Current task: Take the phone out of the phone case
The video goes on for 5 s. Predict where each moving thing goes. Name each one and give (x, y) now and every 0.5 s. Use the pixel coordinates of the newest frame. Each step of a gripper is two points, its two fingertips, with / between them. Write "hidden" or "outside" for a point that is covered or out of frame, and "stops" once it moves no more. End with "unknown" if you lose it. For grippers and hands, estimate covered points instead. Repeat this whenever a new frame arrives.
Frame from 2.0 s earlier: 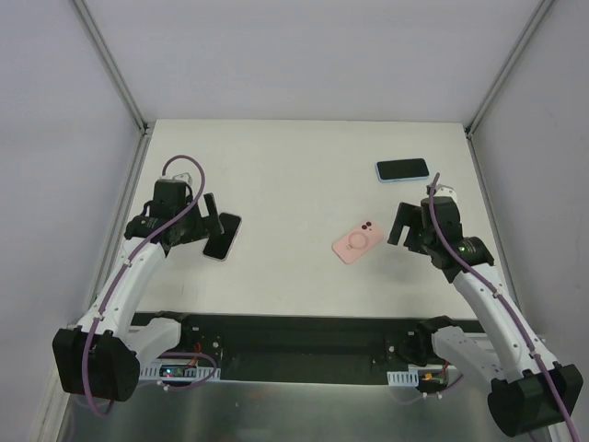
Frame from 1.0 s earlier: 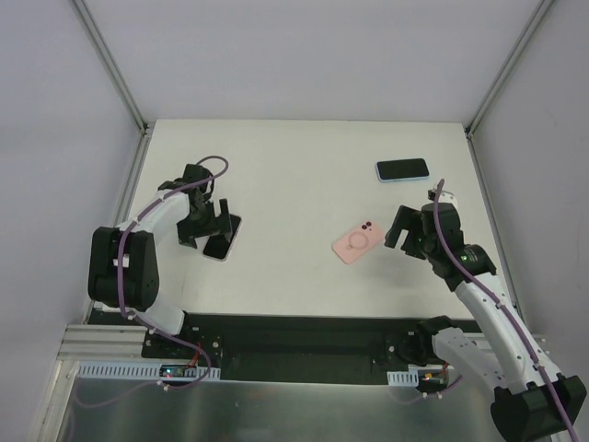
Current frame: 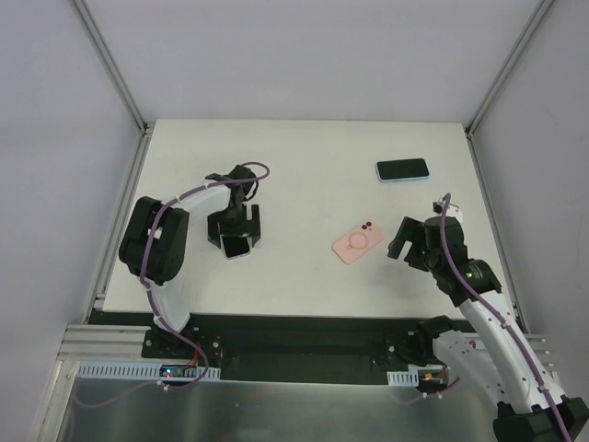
purple phone: (234, 236) (236, 235) (245, 233) (266, 229) (270, 224) (269, 221) (289, 216) (293, 206) (291, 203) (284, 198) (284, 196)
clear phone case: (234, 236) (236, 235) (245, 233) (266, 229) (270, 224) (270, 221) (290, 216) (294, 206) (291, 203) (284, 198) (284, 196)
robot's left gripper: (223, 246)/(253, 244) (223, 239)/(251, 233) (237, 234)/(257, 228) (261, 233)/(280, 226) (266, 230)/(284, 220) (265, 228)/(283, 218) (256, 208)/(276, 192) (276, 212)/(283, 195) (282, 205)/(285, 191) (285, 196)/(285, 191) (287, 191)/(287, 190)
robot's right gripper: (391, 246)/(422, 256) (394, 250)/(425, 260) (368, 248)/(394, 261) (293, 247)/(315, 254) (275, 235)/(288, 239) (279, 236)/(279, 236) (303, 227)/(303, 228) (305, 221)/(306, 221) (301, 219)/(301, 220) stops

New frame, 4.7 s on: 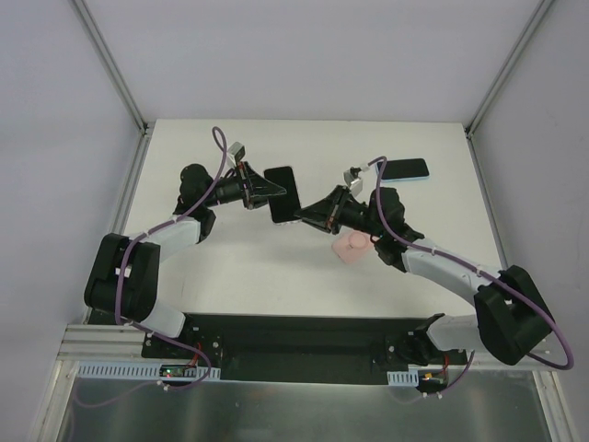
purple phone: (283, 194) (285, 198) (284, 202) (282, 205) (281, 206) (280, 204) (278, 203) (275, 196) (275, 191) (274, 186) (277, 193)
clear phone case: (283, 194) (285, 198) (284, 202) (282, 205) (281, 206) (280, 204) (278, 203) (275, 197) (276, 191) (276, 188) (279, 195)
robot's left gripper: (286, 191)/(286, 190) (288, 194)/(288, 193) (286, 198)/(286, 198) (285, 201)/(285, 200) (284, 202)/(284, 201) (284, 199)/(284, 199) (283, 199)/(283, 198) (279, 190)/(279, 189) stops
robot's right gripper: (295, 214)/(295, 215) (310, 217)/(312, 218) (314, 220)/(326, 221) (302, 222)/(315, 222) (302, 223)/(315, 222) (303, 221)/(315, 220) (300, 224)/(313, 223) (291, 222)/(302, 222) (281, 220)/(288, 224) (277, 214)/(281, 218) (280, 213)/(281, 213)

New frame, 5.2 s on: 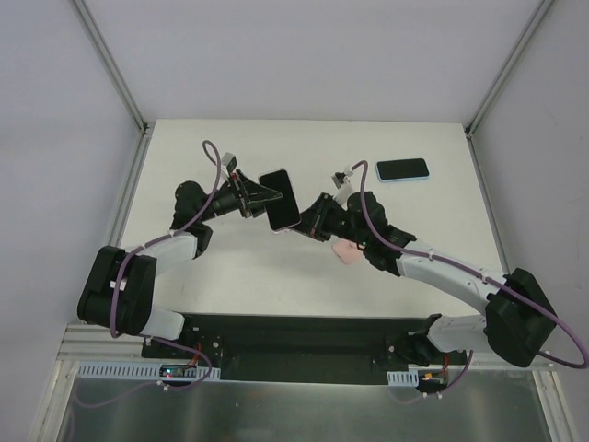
purple phone: (280, 200) (292, 210) (317, 227) (310, 245) stops
clear phone case: (282, 202) (295, 212) (325, 221) (327, 228) (303, 186) (293, 183) stops
pink phone case: (358, 241) (358, 241) (358, 241) (358, 241) (358, 241) (358, 241) (358, 241) (358, 241) (357, 241) (351, 242) (325, 239)
black-screened phone with pink edges: (358, 241) (358, 241) (358, 241) (358, 241) (358, 241) (358, 241) (358, 241) (358, 241) (357, 241) (351, 242) (325, 239)
robot's left gripper: (282, 198)/(281, 195) (287, 219)/(287, 207) (285, 232)/(289, 215) (281, 242)/(291, 227) (263, 238)/(273, 224) (261, 244)/(271, 229) (259, 245)/(271, 231) (258, 247)/(270, 234) (257, 247)/(270, 234) (257, 244)/(270, 231) (265, 234)/(277, 219)
robot's right gripper: (287, 222)/(288, 223) (301, 231)/(302, 231) (331, 240)/(332, 240) (329, 243)/(331, 243) (304, 198)/(306, 199) (315, 194)/(339, 204) (358, 240)/(385, 256) (345, 232)/(368, 249) (347, 237)/(364, 249) (341, 237)/(360, 249) (313, 231)/(332, 238)

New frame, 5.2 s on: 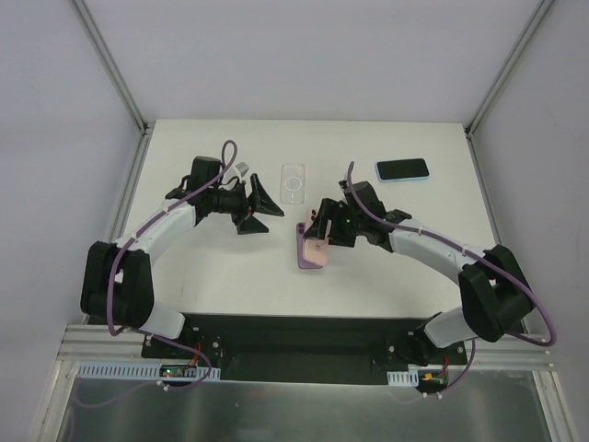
pink phone case: (317, 238) (307, 244) (306, 245) (303, 243) (294, 240) (289, 238) (294, 233) (301, 223) (304, 213) (286, 206) (279, 204)
black-screened phone with pink edges: (317, 238) (307, 244) (306, 245) (303, 243) (294, 240) (289, 238) (294, 233) (301, 223) (304, 213) (286, 206) (279, 204)
robot's left gripper: (271, 227)/(284, 212) (294, 234)/(307, 221) (304, 231)/(305, 230) (299, 230)/(300, 229) (292, 227)/(293, 226) (290, 227)/(292, 226) (286, 227)/(298, 218) (271, 205)/(289, 188) (280, 229)/(288, 214) (285, 210)/(286, 199) (284, 200)/(284, 197)
robot's right gripper: (307, 236)/(325, 241) (297, 246)/(315, 246) (296, 245)/(315, 246) (289, 239)/(321, 232) (280, 265)/(306, 247) (291, 255)/(305, 245) (302, 249)/(303, 248) (334, 243)/(336, 243) (308, 226)/(310, 227) (291, 218)/(291, 219) (285, 217)/(286, 218)

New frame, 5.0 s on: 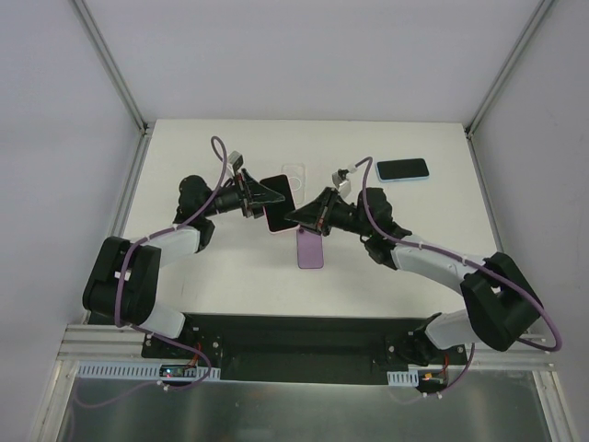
robot's right gripper: (285, 217)/(286, 218) (297, 215)/(312, 221) (301, 233)/(322, 232) (294, 232)/(315, 229) (298, 231)/(320, 228) (306, 243)/(327, 239) (300, 215)/(322, 213) (288, 224)/(310, 219) (294, 229)/(316, 225) (298, 249)/(319, 246) (302, 219)/(322, 221)

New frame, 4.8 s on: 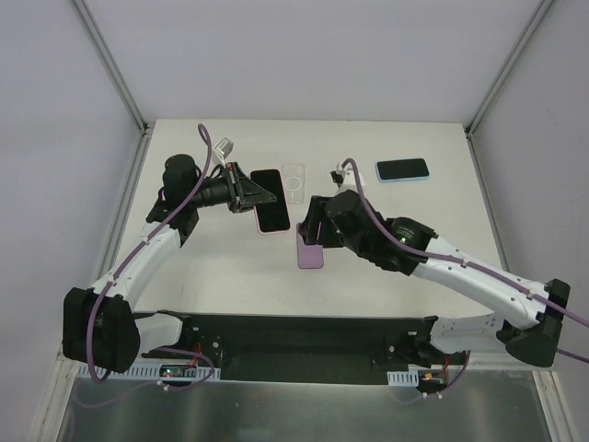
black-screened phone with pink edges: (270, 201) (270, 200) (271, 200) (271, 200) (271, 200) (271, 200) (271, 200) (269, 199) (267, 196) (264, 194) (260, 190)
robot's left gripper: (276, 197)/(276, 196) (276, 196)/(276, 195) (276, 196)/(276, 195) (276, 196)/(276, 195) (276, 196)/(276, 195) (276, 196)/(276, 195) (276, 196)/(276, 195) (276, 196)/(276, 195) (274, 194)/(274, 193) (272, 190)/(272, 189) (270, 186)/(269, 185)
robot's right gripper: (301, 228)/(322, 228) (296, 223)/(316, 225) (294, 226)/(313, 228) (296, 224)/(315, 226) (294, 227)/(312, 229) (294, 227)/(312, 229) (294, 225)/(312, 227) (293, 223)/(312, 225) (290, 222)/(308, 224) (281, 219)/(296, 221) (269, 216)/(278, 221)

